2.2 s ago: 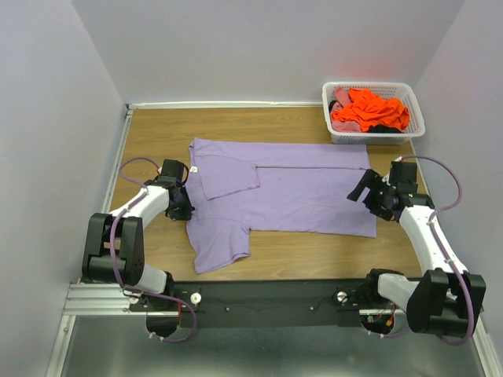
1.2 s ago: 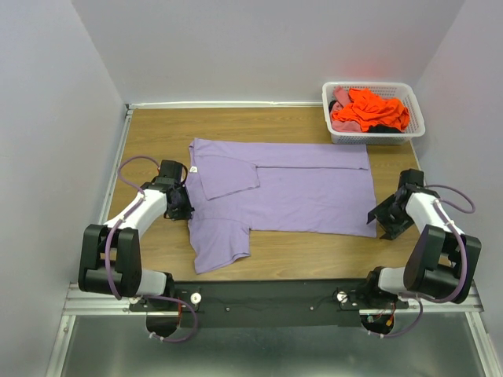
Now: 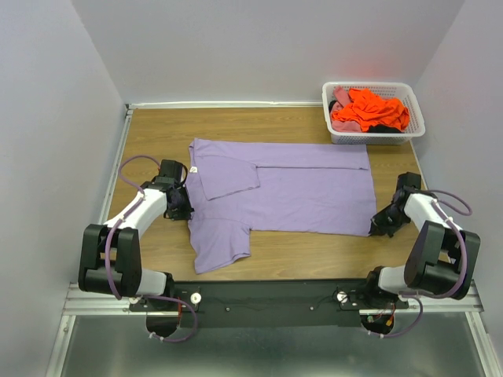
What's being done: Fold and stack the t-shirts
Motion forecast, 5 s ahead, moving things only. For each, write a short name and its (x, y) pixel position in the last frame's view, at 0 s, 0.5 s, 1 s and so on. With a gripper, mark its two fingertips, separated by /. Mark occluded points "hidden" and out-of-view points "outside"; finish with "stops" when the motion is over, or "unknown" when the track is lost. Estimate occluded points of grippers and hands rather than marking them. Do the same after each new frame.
lavender t-shirt: (273, 195) (272, 190) (273, 182) (275, 177) (275, 175) (275, 175) (275, 175) (275, 175) (276, 174) (279, 170) (280, 170)
robot's left gripper: (190, 217)/(190, 217) (189, 203)/(189, 203) (183, 191)/(183, 191) (184, 180)/(184, 180) (185, 176)/(185, 176) (182, 177)/(192, 173) (194, 195)/(206, 193) (208, 219)/(219, 218) (216, 216)/(216, 216) (221, 165)/(221, 165) (220, 141)/(220, 141)
robot's right gripper: (372, 233)/(372, 233) (375, 206)/(375, 206) (376, 190)/(376, 190) (374, 184)/(374, 184) (373, 180)/(373, 180) (365, 173)/(374, 182) (335, 165)/(355, 175) (318, 180)/(340, 188) (317, 184)/(339, 192) stops

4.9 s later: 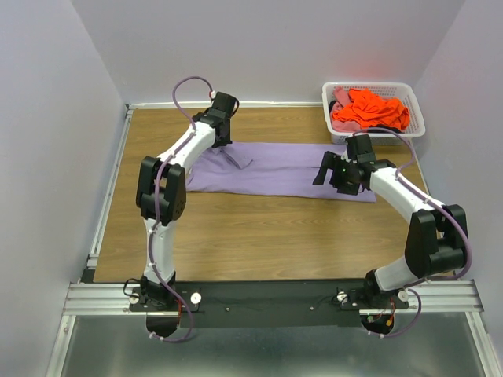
lavender t-shirt: (280, 170) (280, 170) (280, 170) (280, 171) (279, 179) (277, 188) stops
robot's left gripper: (219, 144)/(219, 144) (218, 143)/(226, 143) (202, 140)/(212, 139) (197, 176)/(202, 175) (186, 199)/(191, 197) (179, 188)/(196, 181) (184, 180)/(197, 173) (190, 174)/(200, 168) (194, 170)/(205, 163) (201, 172)/(211, 166) (205, 170)/(213, 165)
robot's right gripper: (314, 183)/(336, 190) (316, 183)/(339, 190) (346, 178)/(363, 189) (357, 186)/(365, 195) (366, 198)/(371, 207) (330, 178)/(344, 185) (252, 184)/(266, 175) (233, 189)/(242, 177) (236, 184)/(240, 178) (239, 176)/(239, 176) (239, 176)/(239, 176)

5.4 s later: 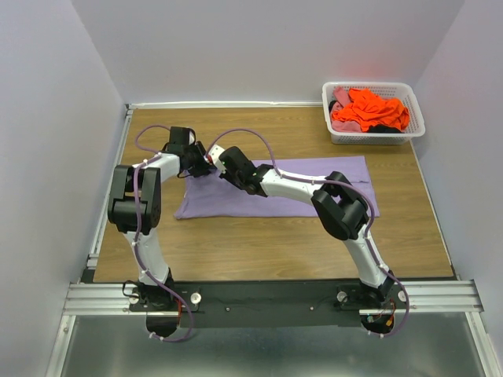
robot's left gripper: (210, 171)/(216, 167) (213, 166)/(213, 166) (209, 160)/(209, 160) (209, 162)/(209, 162) (209, 163)/(209, 163) (209, 163)/(209, 163) (209, 163)/(209, 163) (206, 162)/(206, 162) (204, 171)/(204, 171) (202, 171)/(202, 171) (195, 180)/(199, 179)
robot's right gripper: (238, 176)/(238, 176) (239, 174)/(239, 174) (248, 171)/(255, 171) (238, 175)/(243, 178) (239, 179)/(244, 182) (237, 176)/(242, 179) (239, 177)/(239, 177) (251, 175)/(251, 175) (248, 179)/(248, 179) (246, 183)/(246, 183) (247, 189)/(249, 190)

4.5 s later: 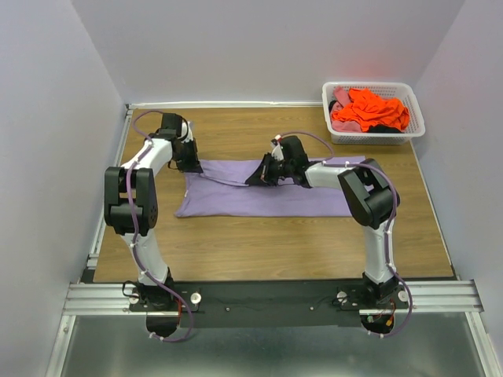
lavender t-shirt: (277, 188) (277, 188) (278, 187) (281, 186) (275, 209) (273, 215) (275, 208) (282, 192) (290, 182) (290, 182) (284, 180)
robot's left gripper: (202, 171)/(202, 171) (194, 180)/(199, 179) (188, 175)/(194, 173) (191, 197)/(197, 195) (195, 157)/(201, 156) (158, 128)/(176, 122) (147, 169)/(173, 160) (160, 180)/(185, 171) (175, 180)/(198, 175) (198, 192)/(221, 189) (203, 203)/(224, 199)
robot's right gripper: (246, 183)/(246, 183) (247, 189)/(249, 190) (257, 179)/(264, 180) (289, 202)/(306, 201) (257, 234)/(275, 228) (229, 198)/(244, 191) (223, 182)/(232, 179) (253, 143)/(262, 144) (260, 137)/(273, 138) (286, 188)/(295, 188) (266, 233)/(273, 232)

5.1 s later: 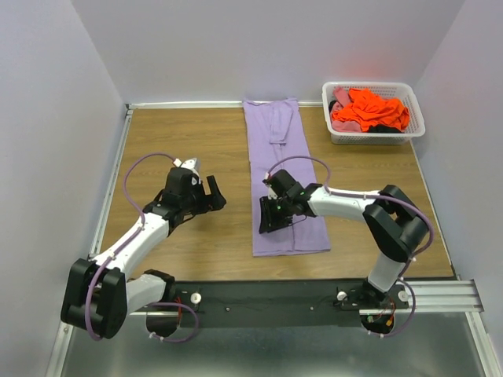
lavender t-shirt: (283, 180) (281, 178) (281, 178) (281, 178) (281, 178) (281, 178) (281, 179) (281, 179) (275, 197) (275, 176) (273, 167)
robot's left gripper: (204, 205)/(225, 201) (214, 216)/(234, 213) (232, 237)/(251, 237) (243, 241)/(260, 242) (244, 241)/(260, 242) (244, 242)/(258, 243) (246, 245)/(254, 246) (250, 247)/(250, 247) (244, 273)/(244, 273) (245, 210)/(245, 210) (238, 182)/(238, 182)
robot's right gripper: (260, 231)/(268, 230) (265, 222)/(275, 220) (314, 232)/(328, 233) (318, 245)/(329, 247) (319, 248)/(326, 249) (319, 248)/(319, 248) (317, 248)/(317, 248) (315, 249)/(315, 249) (318, 260)/(318, 260) (317, 208)/(317, 208) (314, 182)/(314, 182)

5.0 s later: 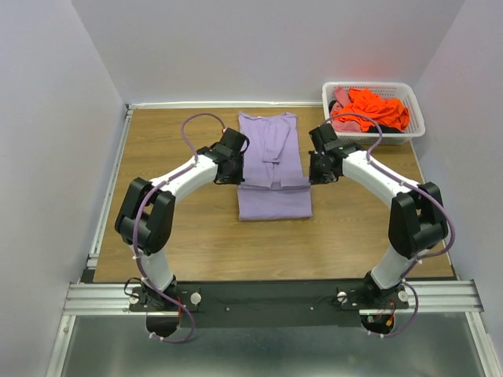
robot's left gripper: (238, 182)/(238, 182) (238, 171)/(238, 171) (237, 171)/(237, 171) (235, 166)/(235, 166) (231, 166)/(238, 167) (235, 162)/(240, 162) (256, 193)/(256, 193) (258, 193)/(258, 193) (250, 205)/(250, 205) (247, 209)/(249, 209) (241, 218)/(242, 218)
robot's right gripper: (314, 182)/(314, 182) (311, 175)/(311, 175) (310, 173)/(310, 173) (308, 168)/(308, 168) (308, 169)/(311, 169) (297, 161)/(299, 161) (275, 174)/(275, 174) (273, 158)/(273, 158) (282, 156)/(283, 156) (281, 204)/(282, 204) (292, 212)/(293, 212)

